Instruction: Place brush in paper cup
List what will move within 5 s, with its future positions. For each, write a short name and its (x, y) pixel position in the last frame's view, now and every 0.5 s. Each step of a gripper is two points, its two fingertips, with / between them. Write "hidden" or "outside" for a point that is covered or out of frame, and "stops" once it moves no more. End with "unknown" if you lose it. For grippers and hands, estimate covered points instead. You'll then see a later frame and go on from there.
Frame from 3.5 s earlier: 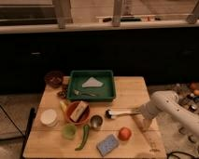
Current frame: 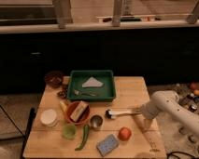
robot's right gripper: (144, 129)/(134, 111) (144, 129)/(134, 111) (144, 129)/(134, 111) (144, 129)/(134, 111) (138, 123)/(127, 107) (138, 123)/(126, 105) (136, 123)/(124, 107) (131, 120)/(126, 113) (129, 116)/(128, 115) (135, 111)/(134, 110) (138, 109)/(137, 108)

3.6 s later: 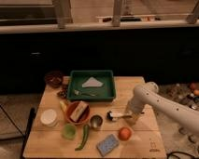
white dish brush with black bristles: (124, 115) (124, 113) (124, 112) (124, 110) (125, 109) (125, 107) (124, 106) (118, 106) (112, 107) (106, 108) (100, 108)
robot's right gripper: (130, 119)/(127, 114) (130, 116)/(129, 115) (136, 111)/(135, 110) (138, 109)/(137, 108) (138, 108)/(137, 107) (137, 107)/(136, 106) (132, 105)/(131, 104) (127, 105)/(126, 104) (120, 105)/(119, 104) (115, 104)/(114, 103) (110, 103)/(109, 103)

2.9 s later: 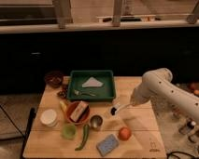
white dish brush with black bristles: (125, 106) (119, 106) (113, 107) (107, 107) (101, 108) (95, 109) (89, 109) (83, 110) (77, 110) (71, 111) (65, 111)
robot's right gripper: (133, 105)/(132, 104) (127, 105)/(126, 104) (121, 105)/(120, 104) (116, 104)/(115, 103) (111, 104)/(110, 103) (107, 102)/(105, 102) (101, 101)/(100, 100) (95, 100)/(93, 99) (88, 100)/(87, 100) (79, 101)/(78, 101) (72, 102)/(70, 102)

